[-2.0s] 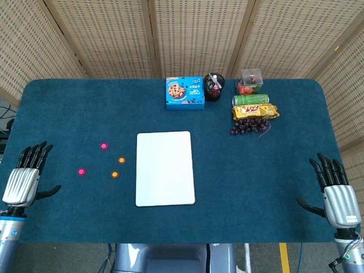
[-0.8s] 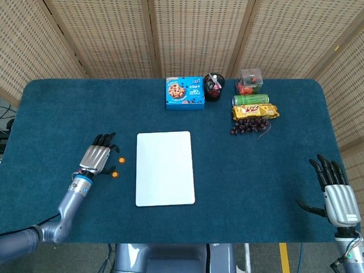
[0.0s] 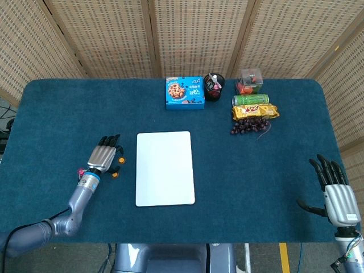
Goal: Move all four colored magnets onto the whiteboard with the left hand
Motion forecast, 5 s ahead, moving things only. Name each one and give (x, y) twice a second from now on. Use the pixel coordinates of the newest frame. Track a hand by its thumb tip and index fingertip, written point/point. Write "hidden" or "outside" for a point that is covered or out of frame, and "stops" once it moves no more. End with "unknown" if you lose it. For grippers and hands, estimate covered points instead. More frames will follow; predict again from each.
orange round magnet: (122, 160) (121, 161) (129, 157) (146, 154) (148, 152) stops
orange round magnet: (115, 175) (115, 175) (115, 175) hidden hidden hidden (115, 175) (115, 175) (118, 172) (134, 158) (158, 150)
left robot hand: (119, 167)/(122, 154) (121, 165)/(123, 158) (129, 162)/(131, 154) (146, 158)/(148, 150) (139, 158)/(143, 143) (118, 172)/(123, 158) (111, 178)/(117, 165) (111, 180)/(116, 169) (116, 176)/(119, 168) (133, 162)/(135, 154) (155, 154)/(158, 145)

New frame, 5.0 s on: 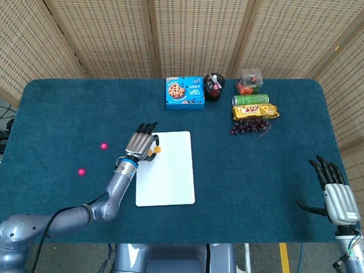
pink round magnet: (104, 146) (104, 146) (104, 146) (104, 146) (104, 146) (104, 147) (107, 148) (127, 152) (157, 161) (159, 161) (161, 163)
left robot hand: (155, 154)/(158, 145) (158, 154)/(163, 136) (135, 148)/(140, 126) (100, 147)/(104, 127) (101, 151)/(105, 136) (102, 151)/(104, 141) (106, 152)/(107, 144) (126, 156)/(129, 148) (155, 165)/(159, 157) (158, 165)/(161, 157) (158, 166)/(162, 156)

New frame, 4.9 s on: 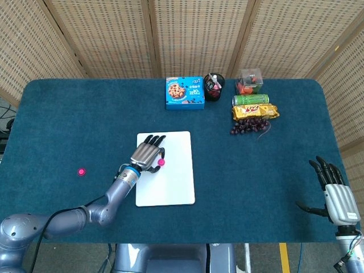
pink round magnet: (81, 172) (81, 172) hidden (81, 172) (81, 172) (81, 172) (91, 171) (116, 164) (142, 163) (146, 164) (150, 163)
left robot hand: (160, 166)/(163, 158) (153, 164)/(160, 148) (102, 171)/(108, 153) (81, 177)/(85, 163) (78, 177)/(82, 164) (80, 177)/(82, 166) (90, 175)/(91, 166) (114, 169)/(116, 160) (141, 168)/(144, 159) (145, 168)/(148, 160) (149, 167)/(150, 159)

